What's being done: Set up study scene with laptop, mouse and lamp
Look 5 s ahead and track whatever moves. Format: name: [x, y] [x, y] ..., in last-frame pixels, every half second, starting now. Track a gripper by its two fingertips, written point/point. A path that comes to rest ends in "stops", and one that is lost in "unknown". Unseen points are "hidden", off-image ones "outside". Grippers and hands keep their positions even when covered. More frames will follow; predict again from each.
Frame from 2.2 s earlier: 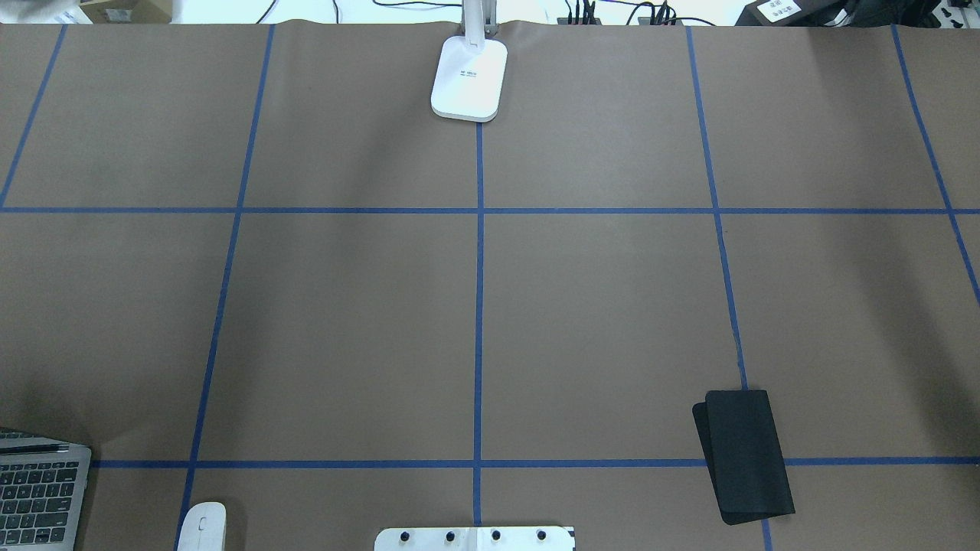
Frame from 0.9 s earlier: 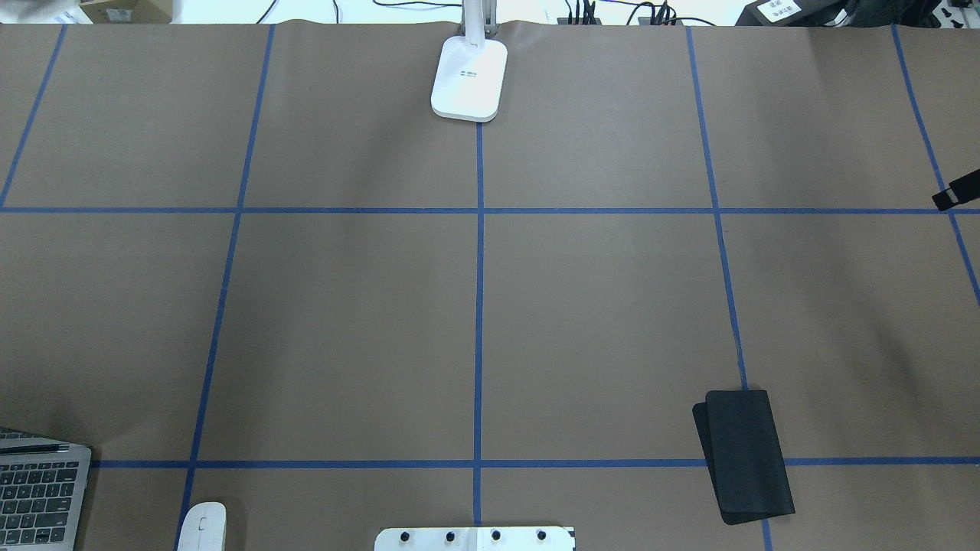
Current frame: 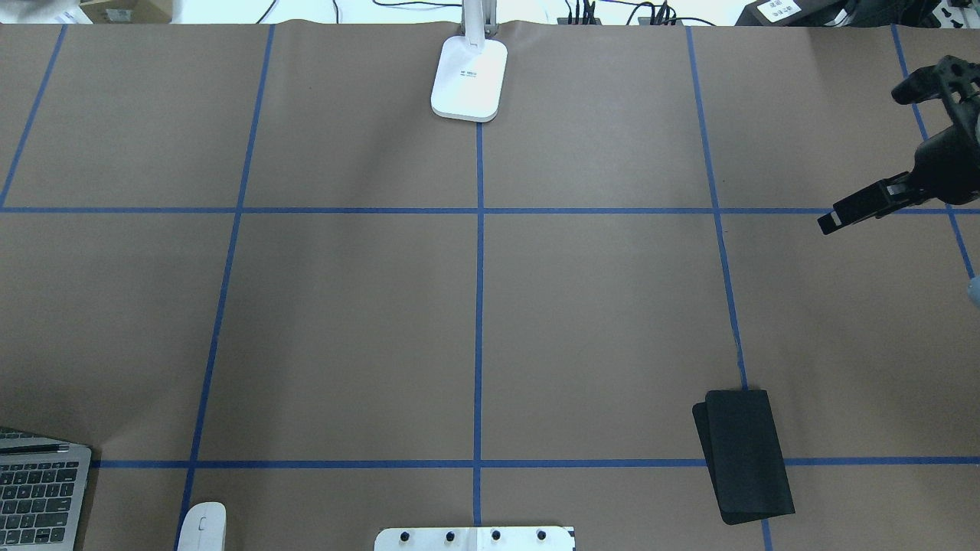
robot's right gripper: [801, 243]/[848, 226] [790, 261]/[836, 242] [793, 266]/[839, 247] stops

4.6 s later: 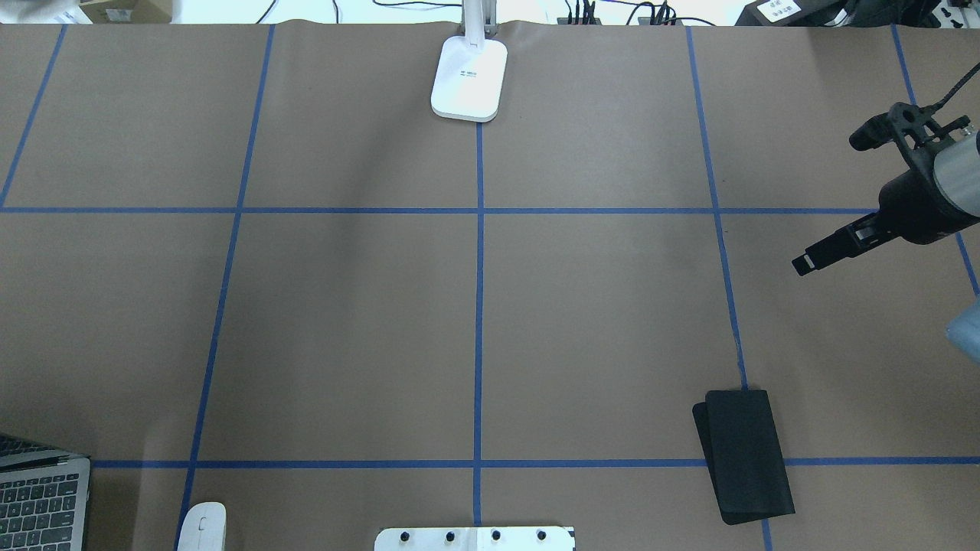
open grey laptop: [29, 500] [38, 478] [60, 398] [112, 321] [186, 251] [255, 197] [300, 182] [324, 185] [334, 192] [339, 198] [341, 199]
robot's left gripper: outside outside outside [63, 208]/[62, 212] [178, 135]/[178, 139] [254, 105]/[254, 109] [303, 81]/[303, 85] [348, 99]/[348, 103] [362, 105]/[362, 109] [369, 113]/[369, 116] [374, 98]/[375, 122]
robot's right gripper: [798, 268]/[843, 248] [798, 268]/[844, 249] [810, 268]/[857, 250] [819, 265]/[867, 248] [821, 261]/[870, 246] stops

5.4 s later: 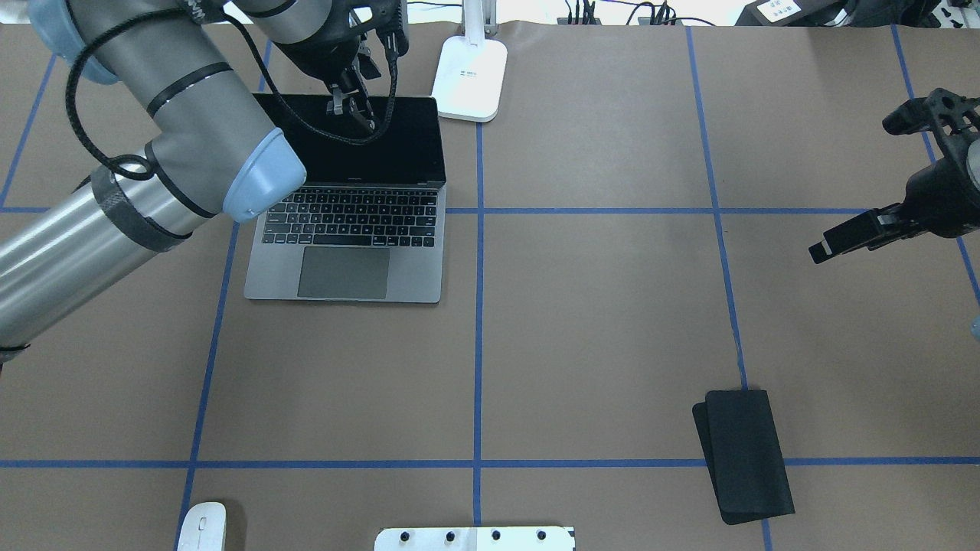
robot's left gripper: [369, 79]/[372, 131] [271, 125]/[290, 190] [196, 210]/[251, 244] [148, 270]/[211, 287] [137, 281]/[200, 298] [139, 283]/[201, 301] stops
robot's right gripper: [814, 258]/[864, 246] [787, 319]/[840, 313] [741, 380]/[799, 374] [753, 427]/[813, 419] [752, 463]/[809, 452] [750, 473]/[801, 462] [756, 475]/[803, 465] [762, 480]/[800, 472] [762, 486]/[800, 478] [765, 491]/[800, 484] [776, 492]/[787, 490]

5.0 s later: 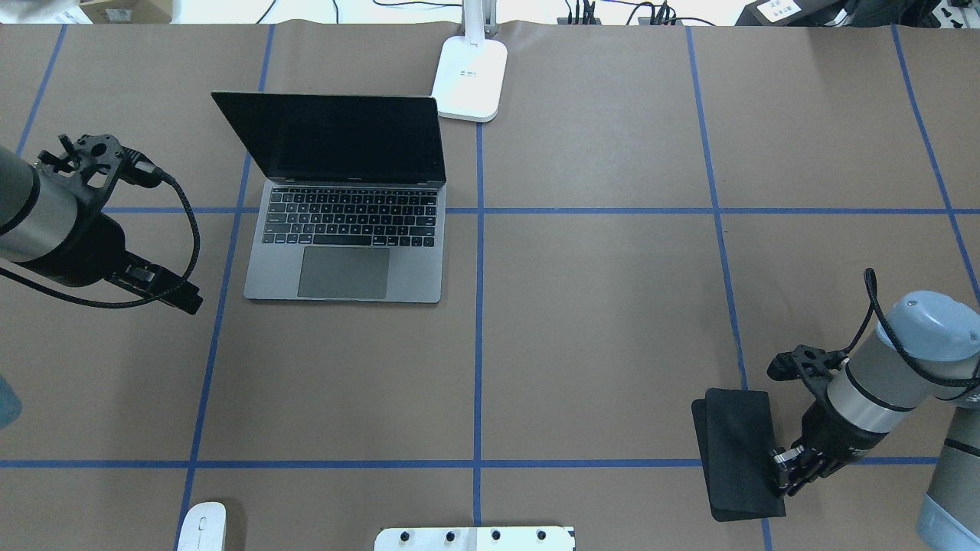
black mouse pad: [740, 455] [739, 455] [737, 453] [733, 438] [744, 374] [728, 286] [689, 208] [632, 161] [603, 170] [587, 201] [571, 233]
robot's left gripper: [136, 283]/[195, 306] [136, 283]/[195, 306] [136, 283]/[196, 306] [136, 283]/[196, 306] [136, 283]/[195, 307] [131, 287]/[190, 309] [119, 295]/[180, 314] [109, 303]/[176, 312] [100, 311]/[167, 318] stops
robot's right gripper: [776, 492]/[787, 490] [776, 492]/[786, 490] [778, 486]/[782, 486] [777, 473]/[778, 473] [772, 413]/[773, 413] [749, 320]/[750, 320] [721, 237]/[723, 237] [655, 186]/[656, 185] [615, 154]/[617, 154] [593, 146]/[596, 145] [578, 150]/[609, 142]

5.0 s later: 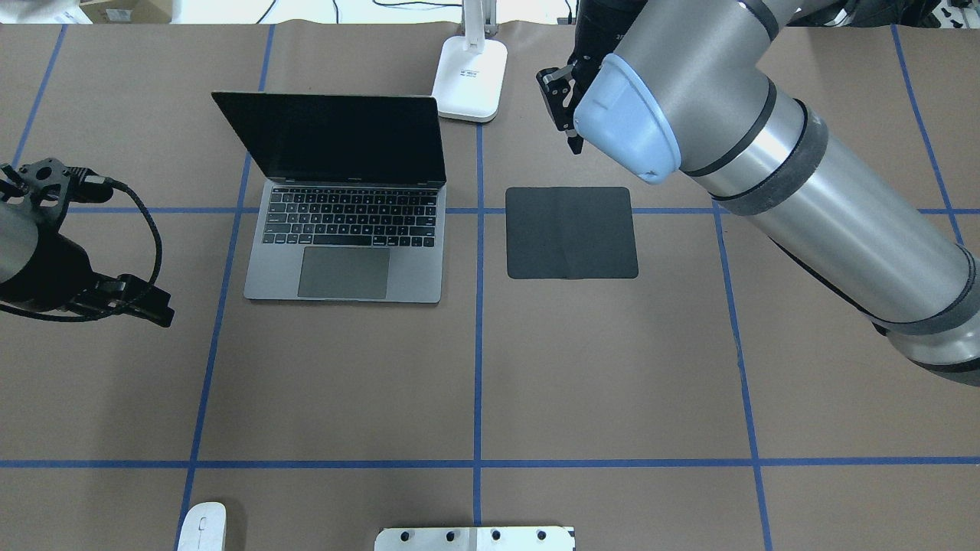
robot's left gripper: [101, 314]/[167, 320] [102, 322]/[170, 326] [111, 379]/[178, 384] [123, 445]/[191, 448] [129, 515]/[199, 515] [165, 533]/[231, 536] [169, 534]/[236, 537] [167, 536]/[233, 538] [165, 540]/[231, 541] [166, 546]/[231, 547] [173, 546]/[234, 547]
robot's right gripper: [578, 150]/[609, 142] [573, 155]/[643, 135] [617, 174]/[681, 152] [641, 187]/[702, 164] [652, 193]/[713, 170] [661, 197]/[722, 174] [660, 197]/[722, 173] [657, 199]/[718, 175] [651, 199]/[712, 175] stops

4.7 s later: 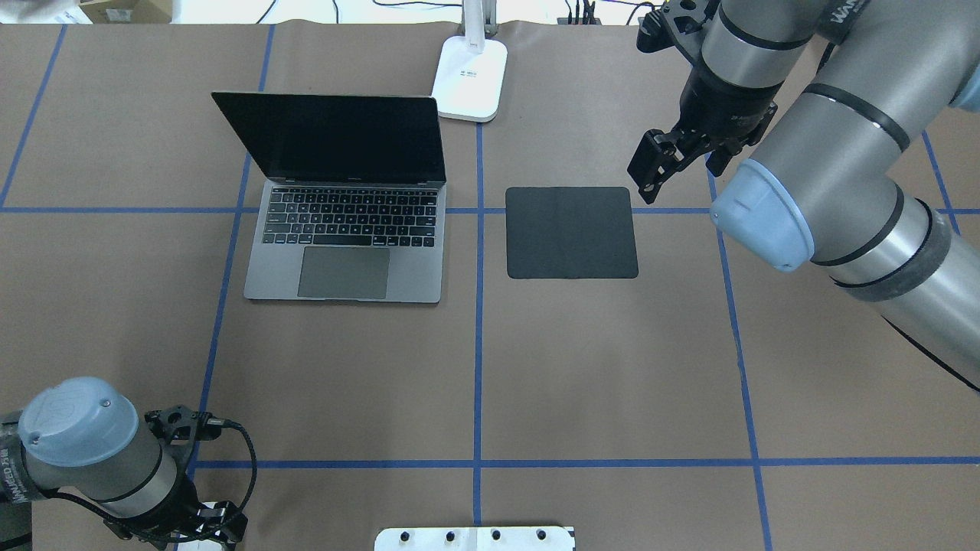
white computer mouse: [202, 531] [202, 531] [203, 531] [207, 533] [210, 534] [213, 529] [233, 503] [278, 431] [326, 357] [380, 302] [445, 263]
robot's left gripper: [169, 545]/[232, 547] [175, 549]/[233, 549] outside outside outside [192, 543]/[238, 540] [208, 503]/[253, 501] [262, 423]/[307, 424] [303, 342]/[347, 345] [368, 283]/[411, 285] [429, 248]/[473, 250]
robot's right gripper: [648, 198]/[709, 173] [645, 198]/[706, 173] [645, 198]/[706, 172] [646, 197]/[707, 172] [649, 198]/[710, 173] [678, 170]/[738, 143] [755, 121]/[818, 97] [830, 109]/[894, 87] [878, 110]/[943, 91] [904, 117]/[969, 99] [920, 115]/outside

